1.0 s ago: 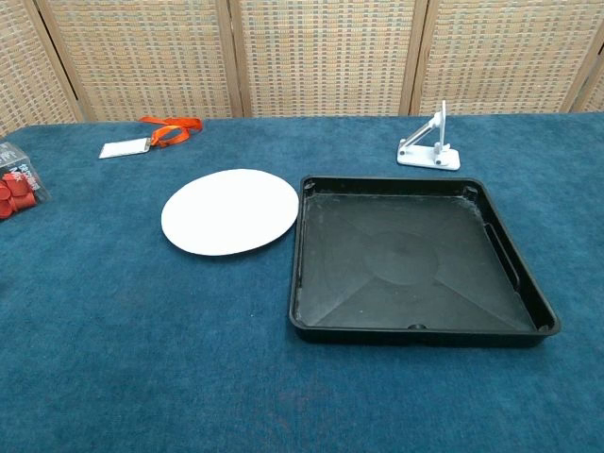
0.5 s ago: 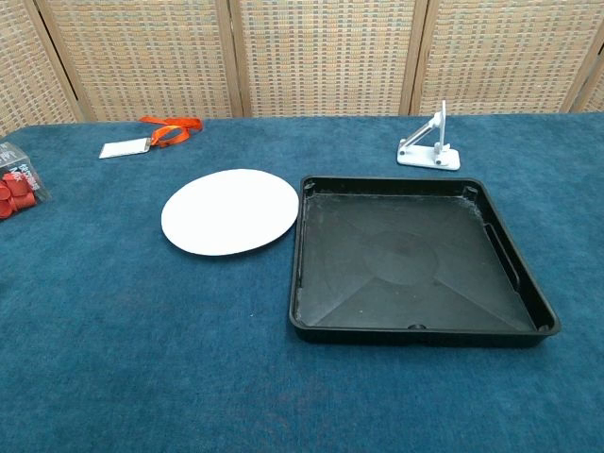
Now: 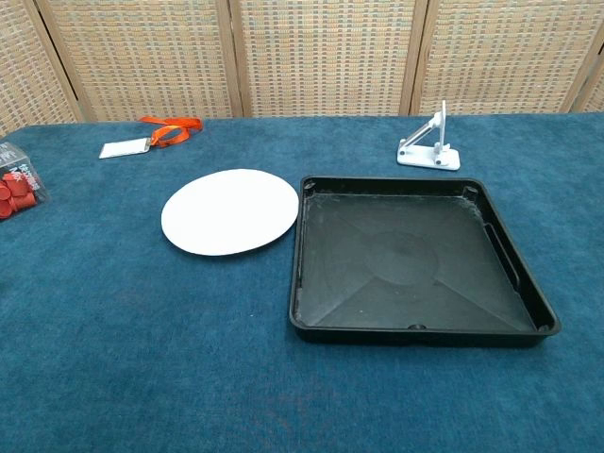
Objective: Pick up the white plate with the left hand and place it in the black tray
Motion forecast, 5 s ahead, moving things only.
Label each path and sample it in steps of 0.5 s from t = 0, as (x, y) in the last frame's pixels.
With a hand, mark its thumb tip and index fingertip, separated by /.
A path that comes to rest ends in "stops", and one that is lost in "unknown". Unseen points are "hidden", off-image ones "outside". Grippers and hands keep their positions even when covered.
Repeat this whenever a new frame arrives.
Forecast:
white plate: (230, 211) (230, 211) (230, 211) (230, 211) (230, 211) (230, 211) (230, 211) (232, 211) (234, 207) (235, 189) (248, 155)
five-fingered robot hand: outside outside (81, 220)/(96, 175) (115, 227)/(129, 195) (153, 241)/(165, 221) (168, 250)/(181, 232) (179, 252)/(188, 237) (189, 252)/(196, 241) (194, 233)/(199, 231) (195, 191)/(200, 187) (216, 131)/(222, 127)

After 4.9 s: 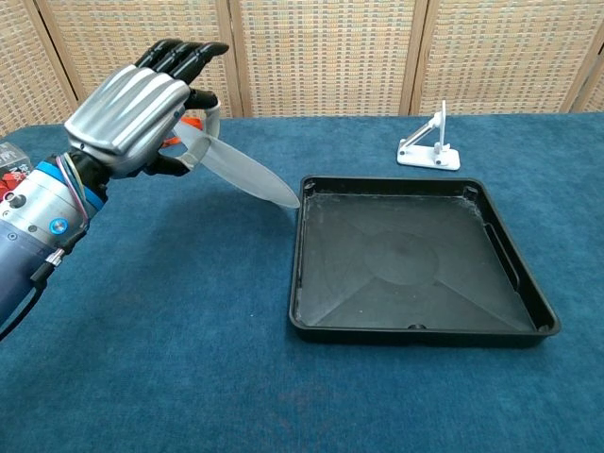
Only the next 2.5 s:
white plate: (236, 163) (296, 121) (358, 164) (405, 211) (419, 243) (419, 243)
five-fingered robot hand: (206, 141)/(211, 137) (260, 94)/(265, 90) (327, 141)/(334, 135) (367, 198)/(399, 153) (336, 234)/(399, 124) (293, 225)/(347, 103)

